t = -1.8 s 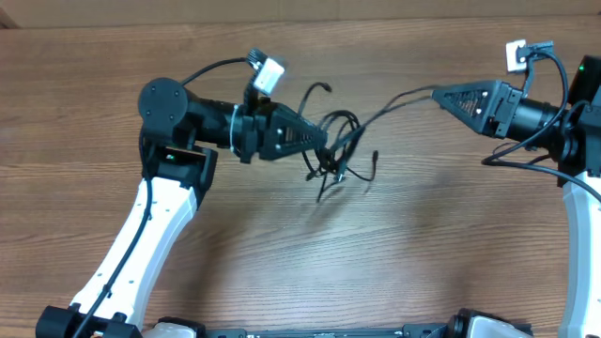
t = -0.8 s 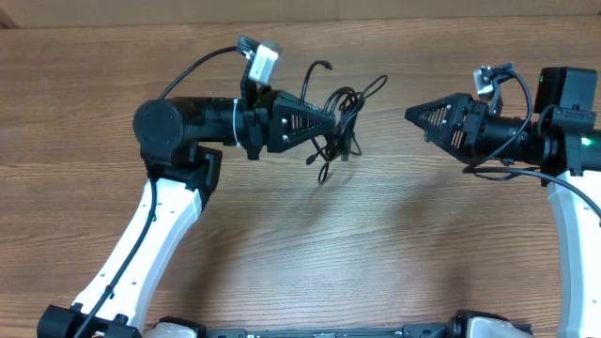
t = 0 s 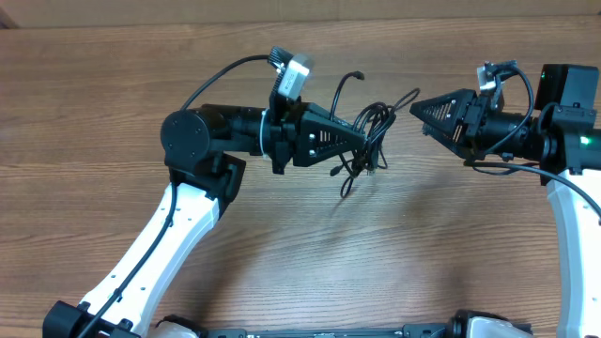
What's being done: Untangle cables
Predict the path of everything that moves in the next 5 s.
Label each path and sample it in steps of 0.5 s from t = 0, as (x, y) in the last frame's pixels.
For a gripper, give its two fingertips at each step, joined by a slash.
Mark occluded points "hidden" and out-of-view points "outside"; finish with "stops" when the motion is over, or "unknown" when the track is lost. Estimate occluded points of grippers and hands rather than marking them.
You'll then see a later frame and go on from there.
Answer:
tangled black cables: (368, 136) (378, 143) (380, 145) (388, 151) (393, 153) (395, 155) (390, 157) (385, 159) (387, 169) (392, 175) (398, 176)
robot's left gripper: (364, 142)/(364, 142) (377, 153)/(377, 154) (379, 156)/(379, 156) (390, 161)/(390, 161) (392, 160)/(392, 160) (394, 162)/(394, 163) (388, 161)/(388, 161) (375, 163)/(375, 163) (373, 177)/(373, 178) (378, 198)/(378, 198) (380, 201)/(380, 201)
robot's right gripper: (413, 111)/(423, 126) (412, 106)/(422, 121) (413, 102)/(423, 118) (418, 110)/(418, 111) (423, 110)/(423, 110) (441, 115)/(441, 115) (439, 119)/(459, 139) (441, 127)/(474, 137) (437, 174)/(479, 164) (440, 184)/(487, 177) (441, 174)/(487, 171)

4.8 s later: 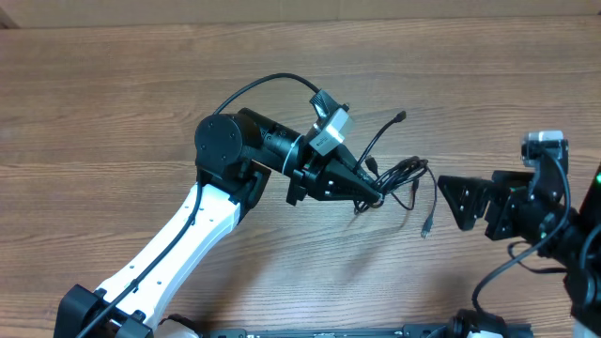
tangled black cables: (396, 176) (399, 177) (397, 172) (395, 166) (392, 167) (395, 176) (392, 185) (388, 179) (377, 167) (390, 151) (396, 157)
robot's left gripper: (378, 198)/(378, 198) (380, 201)/(380, 201) (388, 185)/(388, 185) (401, 146)/(401, 147) (406, 143)/(406, 143) (416, 144)/(416, 144) (420, 148)/(420, 148) (414, 148)/(414, 148) (391, 146)/(391, 146) (398, 142)/(398, 142) (395, 167)/(395, 167)
robot's right gripper: (442, 181)/(490, 175) (438, 171)/(481, 168) (434, 172)/(475, 170) (414, 206)/(441, 177) (413, 220)/(434, 179) (402, 225)/(417, 180) (403, 202)/(403, 201) (400, 207)/(400, 207) (397, 222)/(400, 191) (397, 228)/(401, 188) (397, 224)/(403, 186)

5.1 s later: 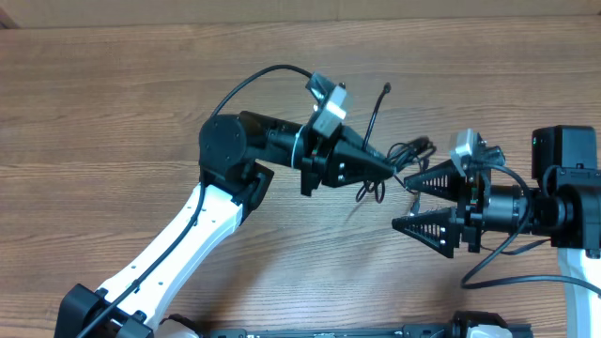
tangled black cables: (397, 159) (397, 162) (408, 163) (410, 164) (414, 146) (402, 159) (404, 157) (405, 154) (413, 149) (416, 147) (421, 148)
robot's left gripper: (393, 176)/(393, 176) (390, 185)/(390, 185) (407, 182)/(407, 183) (413, 185)/(413, 185) (420, 193)/(419, 193) (408, 175)/(408, 176) (399, 160)/(399, 160) (414, 174)/(414, 174) (424, 181)/(424, 181) (432, 188)/(431, 188) (436, 180)/(436, 180)
robot's right gripper: (396, 222)/(404, 182) (397, 192)/(407, 170) (401, 184)/(405, 176) (402, 179)/(406, 172) (403, 151)/(408, 147) (406, 163)/(410, 162) (398, 172)/(404, 163) (398, 167)/(404, 153) (398, 166)/(405, 152) (398, 161)/(406, 148) (399, 157)/(406, 149)

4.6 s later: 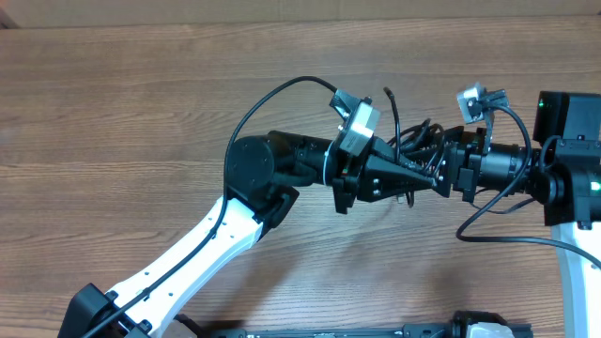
tangled black cables: (416, 147) (422, 148) (421, 151) (413, 153) (410, 150) (410, 151) (401, 148) (386, 143) stops
robot's left gripper: (433, 185)/(432, 185) (437, 179)/(436, 179) (435, 173)/(434, 173) (421, 156)/(421, 157) (399, 141)/(399, 142) (389, 134)/(389, 134) (386, 130)/(386, 130) (387, 122)/(387, 122) (394, 128)/(394, 128) (397, 128)/(397, 129) (399, 128)/(399, 128)
robot's right gripper: (398, 161)/(405, 148) (399, 156)/(407, 149) (403, 152)/(403, 151) (403, 153)/(404, 152) (404, 154)/(404, 154) (402, 156)/(402, 155) (400, 158)/(402, 155) (399, 156)/(403, 151) (401, 150)/(406, 144) (399, 156)/(401, 150) (387, 160)/(388, 153)

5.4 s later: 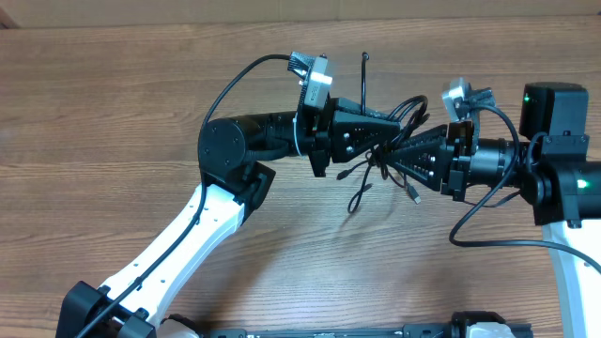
tangled black cables: (389, 143) (388, 143) (389, 143) (388, 144) (391, 145) (388, 147) (385, 149) (380, 151) (370, 152) (369, 149) (368, 138)
robot's left gripper: (399, 128)/(399, 129) (399, 128)/(399, 129) (399, 134)/(399, 134) (401, 141)/(400, 142) (404, 149)/(404, 149) (404, 149)/(404, 149) (405, 147)/(405, 147) (380, 123)/(380, 124) (373, 128)/(373, 128) (372, 126)/(372, 127) (375, 115)/(375, 115)
robot's right gripper: (387, 157)/(388, 152) (388, 154)/(388, 154) (388, 151)/(388, 150) (386, 155)/(390, 143) (387, 146)/(391, 140) (390, 143)/(390, 142) (389, 144)/(389, 144) (386, 154)/(386, 154) (386, 157)/(386, 157) (385, 149)/(386, 143) (384, 139)/(393, 136)

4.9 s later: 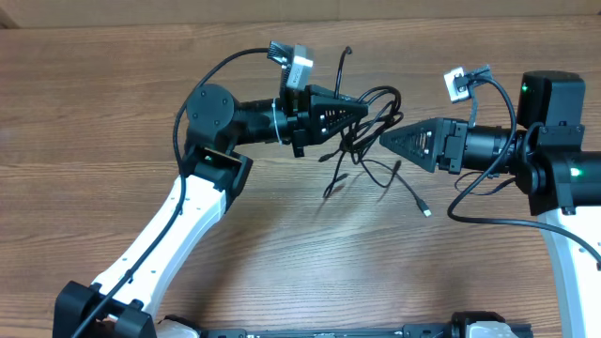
tangled black cables: (365, 136) (381, 145) (383, 146) (386, 147) (382, 145) (391, 153) (404, 164) (396, 161) (376, 142) (340, 118) (332, 128)
robot's left gripper: (369, 111)/(369, 111) (390, 122)/(390, 123) (396, 124)/(396, 124) (404, 131)/(404, 131) (397, 125)/(397, 125) (373, 111)/(373, 111) (370, 120)/(370, 120) (360, 117)/(360, 117) (358, 98)/(358, 98) (318, 79)/(318, 79) (318, 95)/(318, 96)
robot's right gripper: (383, 140)/(393, 137) (385, 138)/(392, 137) (386, 140)/(392, 139) (388, 139)/(390, 138) (388, 141)/(388, 141) (387, 140)/(387, 140) (391, 132)/(391, 132) (391, 132)/(391, 132) (390, 131)/(390, 131) (390, 128)/(386, 121) (383, 125)/(388, 121)

